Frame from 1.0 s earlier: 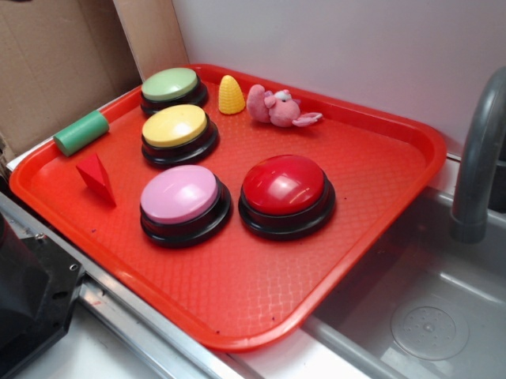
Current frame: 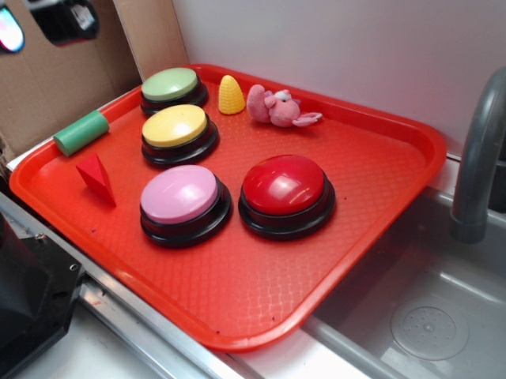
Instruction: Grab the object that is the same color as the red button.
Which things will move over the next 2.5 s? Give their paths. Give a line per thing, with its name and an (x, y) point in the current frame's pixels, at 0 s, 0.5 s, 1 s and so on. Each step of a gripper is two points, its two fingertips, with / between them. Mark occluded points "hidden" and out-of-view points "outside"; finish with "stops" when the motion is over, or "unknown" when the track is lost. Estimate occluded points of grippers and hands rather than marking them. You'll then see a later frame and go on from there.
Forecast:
red triangular block: (96, 178) (96, 178) (96, 178) (95, 156) (94, 134) (94, 111)
robot's right gripper: (20, 50)/(79, 39) (48, 113)/(108, 91) (74, 164)/(130, 150) (79, 181)/(131, 171) (87, 179)/(120, 173) (90, 121)/(123, 119)

